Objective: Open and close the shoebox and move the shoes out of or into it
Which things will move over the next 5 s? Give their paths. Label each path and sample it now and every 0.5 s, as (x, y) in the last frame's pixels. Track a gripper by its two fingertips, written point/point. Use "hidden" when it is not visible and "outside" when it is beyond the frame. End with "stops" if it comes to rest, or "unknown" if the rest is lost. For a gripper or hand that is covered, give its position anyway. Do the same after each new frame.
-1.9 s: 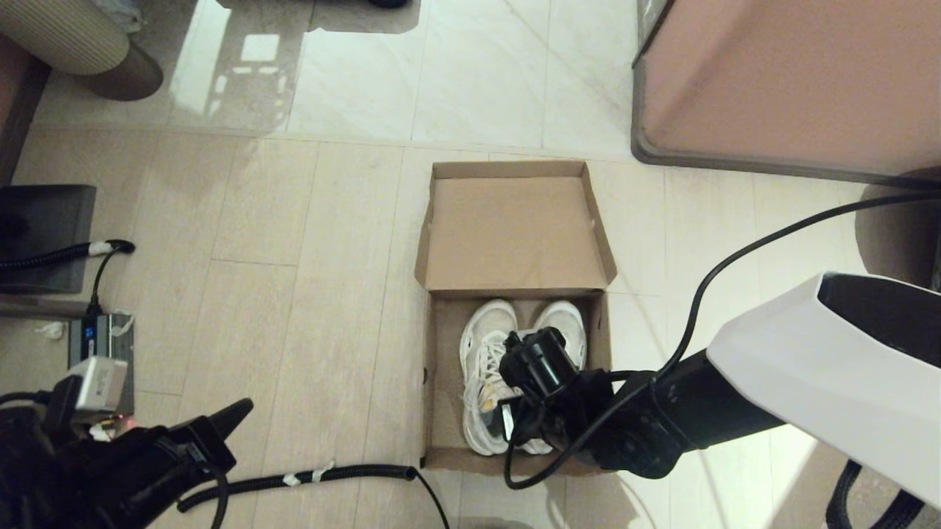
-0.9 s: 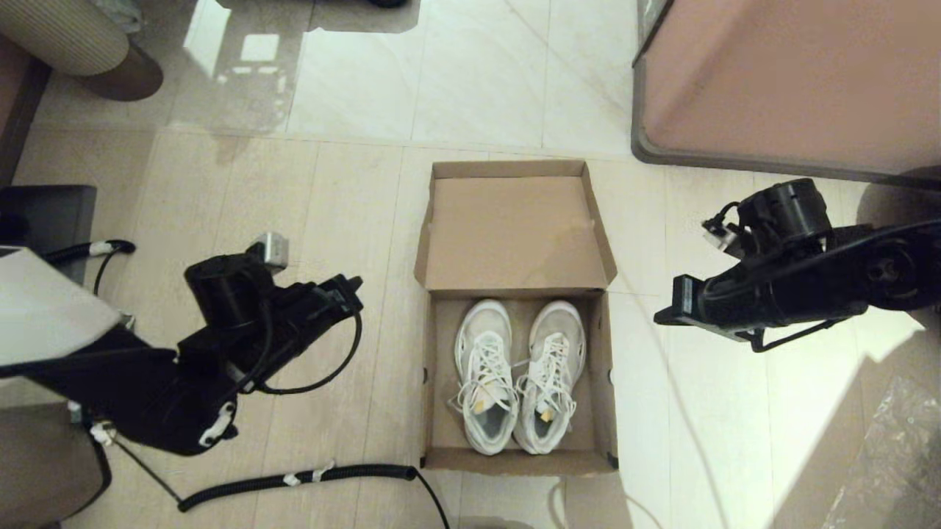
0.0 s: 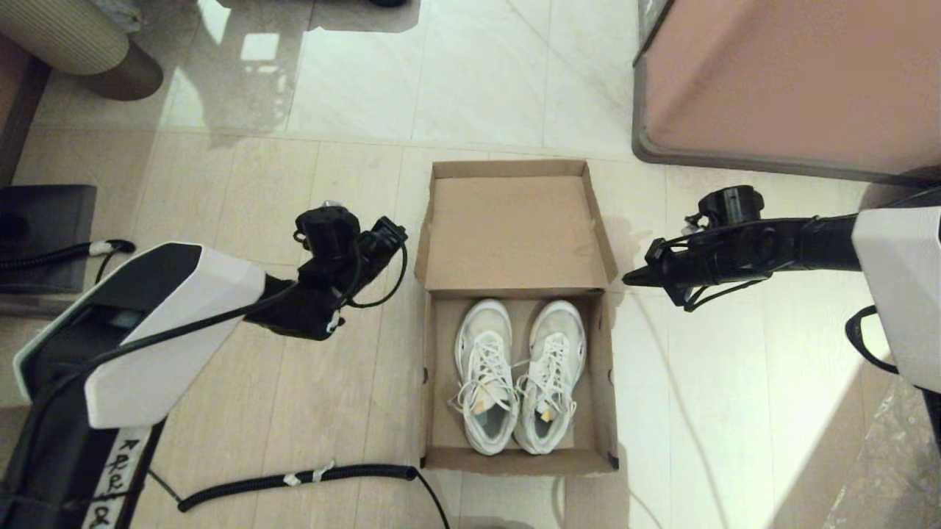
brown cardboard shoebox: (518, 317) (519, 318) (514, 325) (512, 328) (516, 327) (521, 327) (523, 320) (529, 299) (536, 291) (541, 287) (544, 290)
robot's left gripper: (403, 235)/(404, 234) (421, 237)/(422, 236) (423, 256)/(424, 255) (415, 273)/(416, 272) (427, 274)/(428, 273) (430, 276)/(432, 275) (429, 282)/(430, 281) (430, 283)/(431, 282) (435, 285)/(436, 284) (437, 282)/(438, 281) (415, 247)/(417, 245)
robot's right gripper: (625, 275)/(626, 276) (601, 279)/(602, 280) (584, 291)/(584, 293) (590, 294)/(591, 295) (597, 285)/(597, 287) (604, 270)/(604, 272) (599, 256)/(599, 257) (594, 243)/(593, 245) (597, 230)/(597, 231) (601, 216)/(600, 218) (609, 198)/(608, 200)

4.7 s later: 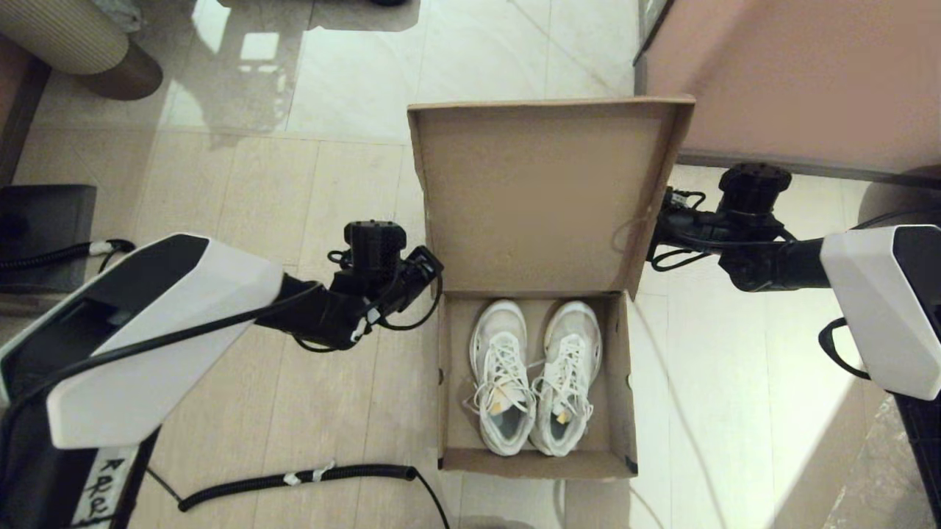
brown cardboard shoebox: (543, 285) (544, 293) (546, 301) (548, 321) (550, 366) (558, 373) (539, 382) stops
robot's left gripper: (434, 273)/(435, 272) (409, 235)/(410, 234) (356, 179)/(357, 177) (305, 87)/(306, 85) (454, 153)/(455, 151) (515, 217)/(517, 216) (488, 285)/(490, 284) (281, 304)/(283, 303) (176, 377)/(179, 376) (76, 479)/(80, 478) outside
robot's right gripper: (603, 210)/(603, 212) (611, 192)/(611, 194) (621, 192)/(621, 194) (631, 208)/(631, 211) (644, 247)/(643, 250) (671, 278)/(670, 281) (731, 298)/(730, 302) (815, 394)/(814, 396) (831, 525)/(833, 524) outside outside

